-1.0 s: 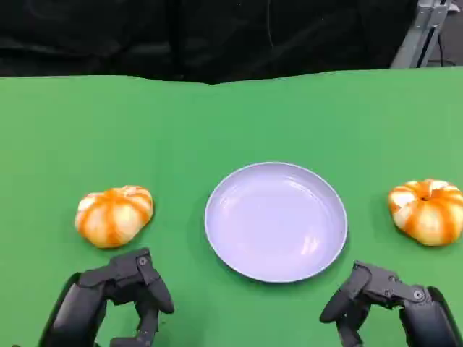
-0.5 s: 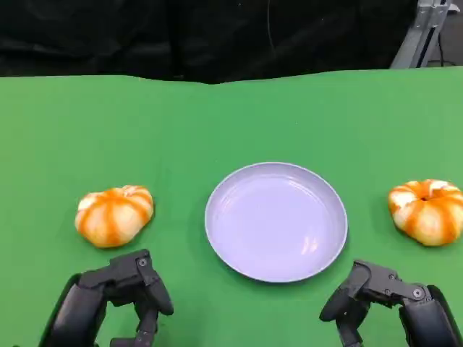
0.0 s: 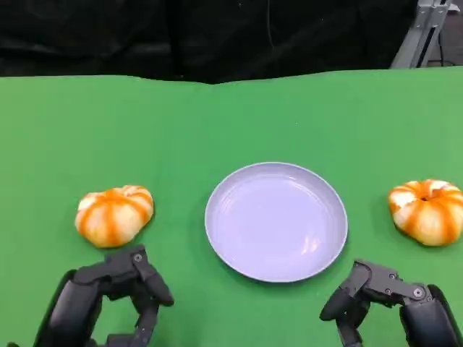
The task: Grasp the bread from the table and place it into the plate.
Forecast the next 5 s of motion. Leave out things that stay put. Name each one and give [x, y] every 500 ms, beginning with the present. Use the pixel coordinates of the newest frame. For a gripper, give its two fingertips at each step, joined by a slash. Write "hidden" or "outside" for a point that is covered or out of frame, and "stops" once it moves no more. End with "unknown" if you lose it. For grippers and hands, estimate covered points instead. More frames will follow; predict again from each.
orange striped bread: [114, 215] [114, 215] [114, 215] [114, 215] [122, 209] [152, 193] [201, 179] [239, 167] [250, 177] [294, 220] [295, 220]
left robot gripper: [153, 298]/[172, 304] [174, 312]/[180, 235] [136, 252]/[143, 169] [122, 236]/[126, 183] [127, 230]/[133, 190] [159, 221]/[164, 177] [208, 211]/[212, 164] [248, 202]/[250, 153] [253, 207]/[259, 155] [270, 231]/[290, 165] [263, 224]/[273, 144]

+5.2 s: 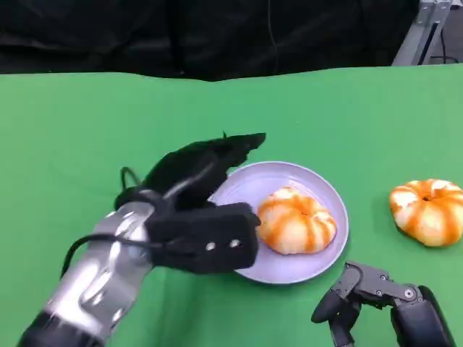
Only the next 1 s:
left robot gripper: [260, 221]/[265, 135] [210, 274]/[222, 222] [170, 317]/[188, 291]

